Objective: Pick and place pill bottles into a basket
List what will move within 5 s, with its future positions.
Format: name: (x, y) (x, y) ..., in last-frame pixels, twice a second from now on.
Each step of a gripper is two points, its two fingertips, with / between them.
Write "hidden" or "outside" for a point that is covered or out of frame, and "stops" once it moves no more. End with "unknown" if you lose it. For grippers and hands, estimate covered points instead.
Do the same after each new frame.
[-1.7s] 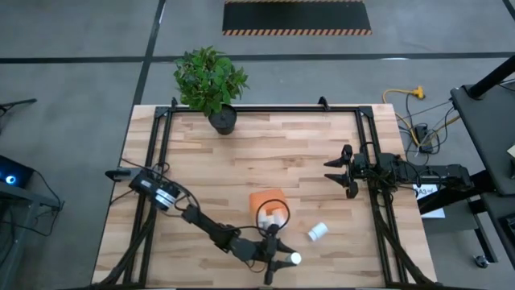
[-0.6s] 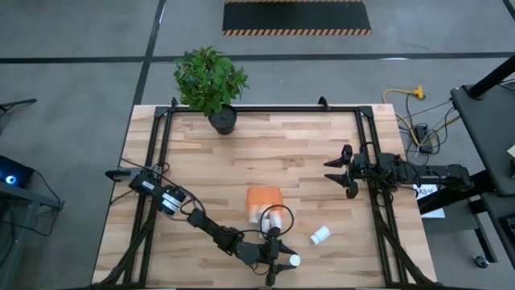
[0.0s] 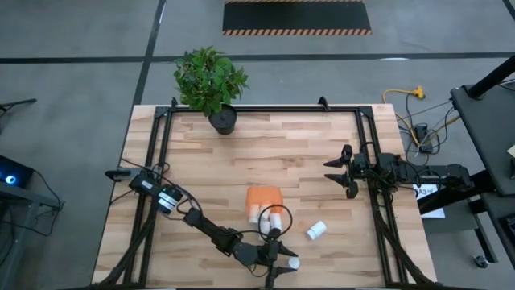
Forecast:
white pill bottle: (276, 223) (276, 224) (276, 224) (276, 225) (276, 226) (276, 225) (277, 224) (281, 224) (294, 228) (301, 231) (299, 231)
white pill bottle: (265, 230) (264, 230) (264, 230) (264, 230) (264, 230) (264, 230) (264, 230) (264, 231) (267, 258) (270, 275) (272, 274)
white pill bottle: (265, 211) (265, 211) (265, 211) (265, 211) (265, 211) (264, 210) (264, 209) hidden (274, 239) (275, 242) (278, 246)
white pill bottle: (254, 213) (254, 213) (254, 213) (254, 213) (254, 213) (254, 213) (253, 212) hidden (262, 241) (267, 247) (275, 257)
robot's left gripper: (299, 258)/(298, 270) (300, 253)/(299, 267) (287, 240)/(286, 254) (267, 223)/(267, 237) (263, 220)/(263, 233) (264, 206)/(264, 217) (265, 196)/(266, 206) (265, 186)/(266, 196) (267, 190)/(267, 190) (268, 190)/(268, 190) (261, 188)/(261, 188)

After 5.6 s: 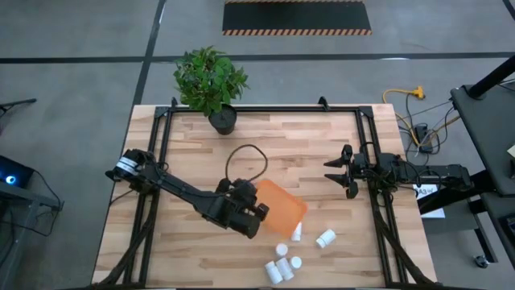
orange plastic basket: (278, 209) (268, 198) (262, 192) stops
robot's left gripper: (258, 189)/(258, 189) (243, 186)/(243, 186) (243, 186)/(243, 186) (246, 186)/(246, 186) (245, 184)/(251, 186) (248, 174)/(255, 180) (243, 165)/(247, 174) (241, 160)/(245, 170) (225, 154)/(227, 163) (220, 145)/(221, 154) (204, 144)/(204, 152)
robot's right gripper: (324, 175)/(323, 165) (324, 175)/(323, 165) (324, 175)/(323, 165) (324, 175)/(323, 165) (324, 175)/(323, 165) (324, 175)/(323, 165) (324, 175)/(323, 165) (327, 170)/(325, 163) (327, 165)/(325, 160) (332, 158)/(328, 155) (330, 152)/(328, 150)

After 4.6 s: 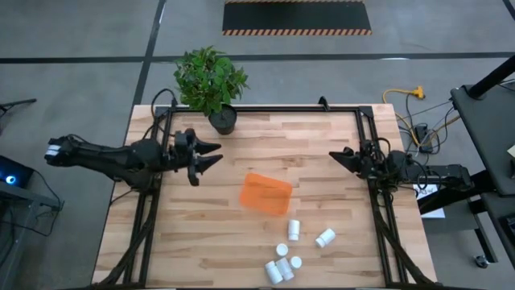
robot's left gripper: (216, 143)/(217, 151) (201, 146)/(202, 154) (191, 146)/(191, 153) (198, 152)/(199, 160) (201, 154)/(202, 161) stops
robot's right gripper: (332, 156)/(328, 153) (330, 152)/(327, 150) (334, 148)/(329, 146) (322, 168)/(317, 163) (336, 215)/(332, 205) (335, 242)/(330, 231) (327, 247)/(322, 237) (329, 249)/(321, 235) (325, 249)/(312, 232) (324, 251)/(314, 235) (326, 254)/(315, 238)

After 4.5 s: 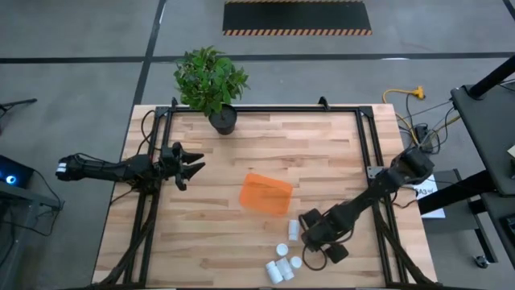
white pill bottle: hidden hidden hidden hidden (301, 188) (292, 181) (282, 183) (283, 185) (283, 186) (283, 188) (278, 189)
robot's right gripper: (324, 251)/(314, 235) (326, 254)/(315, 238) (322, 249)/(318, 243) (305, 229)/(303, 222) (295, 181)/(296, 176) (284, 180)/(285, 174) (278, 178)/(279, 172) (279, 182)/(279, 176) (279, 186)/(280, 179) stops

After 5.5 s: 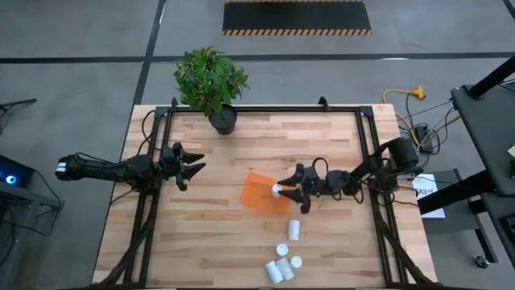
robot's right gripper: (278, 191)/(277, 183) (295, 223)/(291, 215) (304, 214)/(295, 207) (301, 228)/(291, 223) (304, 236)/(294, 233) (299, 239)/(289, 236) (300, 239)/(290, 237) (298, 237)/(288, 235) (298, 240)/(288, 238) (296, 242)/(288, 240) (292, 244)/(285, 241)

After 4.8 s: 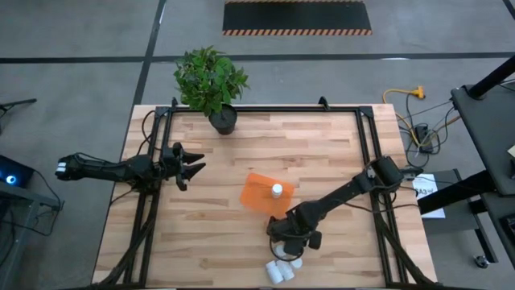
white pill bottle: hidden hidden (271, 217) (276, 201) (281, 190) (285, 188) (284, 192) (282, 200) stops
robot's right gripper: (293, 243)/(286, 241) (289, 240)/(282, 236) (271, 236)/(266, 228) (268, 198)/(267, 191) (274, 186)/(274, 180) (278, 184)/(279, 178) (278, 183)/(280, 177) (278, 183)/(280, 175) (279, 186)/(279, 178) (289, 205)/(287, 197) (295, 202)/(290, 190)

